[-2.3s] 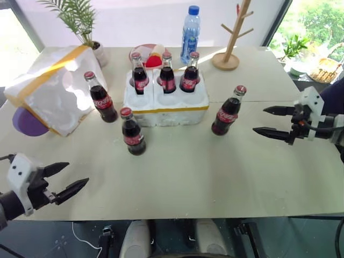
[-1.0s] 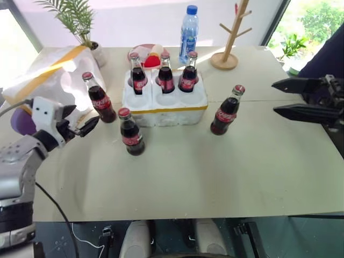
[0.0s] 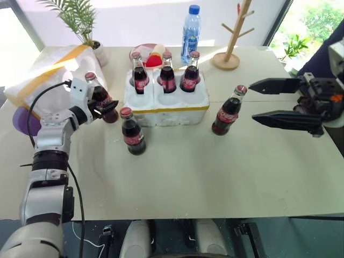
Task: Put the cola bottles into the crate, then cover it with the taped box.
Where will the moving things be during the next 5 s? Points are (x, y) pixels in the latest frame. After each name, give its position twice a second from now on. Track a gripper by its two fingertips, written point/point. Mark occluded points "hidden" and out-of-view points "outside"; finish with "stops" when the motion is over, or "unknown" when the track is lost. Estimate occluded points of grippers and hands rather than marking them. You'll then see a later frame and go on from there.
glass cola bottle: (101, 99) (101, 68) (128, 77) (139, 87) (138, 90) stops
glass cola bottle: (133, 133) (133, 133) (133, 133) (133, 133) (133, 133) (133, 133) (133, 133) (139, 129) (159, 91) (165, 82) (167, 87)
left gripper: (98, 93)/(118, 101) (107, 67)/(123, 77) (131, 79)/(146, 89) (140, 83)/(155, 97) (102, 94)/(109, 117) (89, 113)/(95, 139) (86, 115)/(93, 141) (85, 110)/(93, 136) (93, 101)/(102, 126) (102, 94)/(111, 118) (115, 90)/(123, 114)
right gripper: (248, 87)/(252, 117) (243, 86)/(243, 114) (242, 91)/(237, 117) (237, 92)/(231, 118) (199, 110)/(193, 137) (163, 119)/(153, 139) (141, 121)/(130, 140) (137, 122)/(126, 138) (154, 89)/(143, 100) (163, 81)/(150, 94) (188, 98)/(173, 110)

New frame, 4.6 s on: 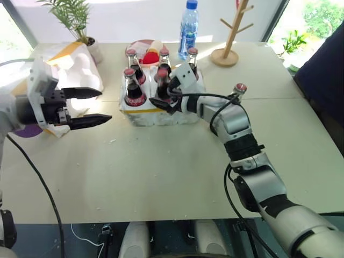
glass cola bottle: (228, 112) (228, 112) (228, 112) (228, 112) (231, 109) (219, 54) (196, 80) (194, 84) stops
white foam box with yellow tape: (56, 90) (56, 90) (56, 90) (56, 90) (56, 90) (56, 90) (56, 90) (56, 90) (56, 90) (56, 90) (66, 82)
left gripper: (103, 94)/(112, 117) (118, 89)/(126, 113) (134, 85)/(140, 109) (141, 84)/(146, 109) (139, 83)/(144, 108) (129, 82)/(136, 107) (122, 83)/(130, 108) (63, 95)/(76, 121) (9, 105)/(24, 127) (14, 112)/(33, 128) (35, 104)/(46, 111)
right gripper: (163, 86)/(149, 99) (195, 101)/(178, 113) (239, 122)/(220, 129) (236, 112)/(218, 121) (228, 104)/(214, 111) (211, 53)/(197, 61) (192, 83)/(180, 93) (221, 74)/(209, 92) (225, 77)/(218, 102) (221, 85)/(214, 112) (224, 87)/(215, 113)

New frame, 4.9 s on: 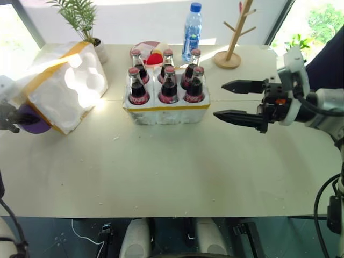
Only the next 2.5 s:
white foam box with yellow tape: (56, 90) (106, 52) (151, 30) (168, 60) (166, 74) (166, 74)
left gripper: (28, 113)/(41, 120) (59, 67)/(66, 74) (90, 34)/(92, 41) (112, 49)/(114, 57) (103, 72)/(107, 99) (48, 85)/(66, 101)
right gripper: (221, 87)/(213, 113) (234, 88)/(224, 111) (246, 89)/(233, 110) (246, 89)/(233, 108) (247, 92)/(233, 111) (253, 86)/(242, 104)

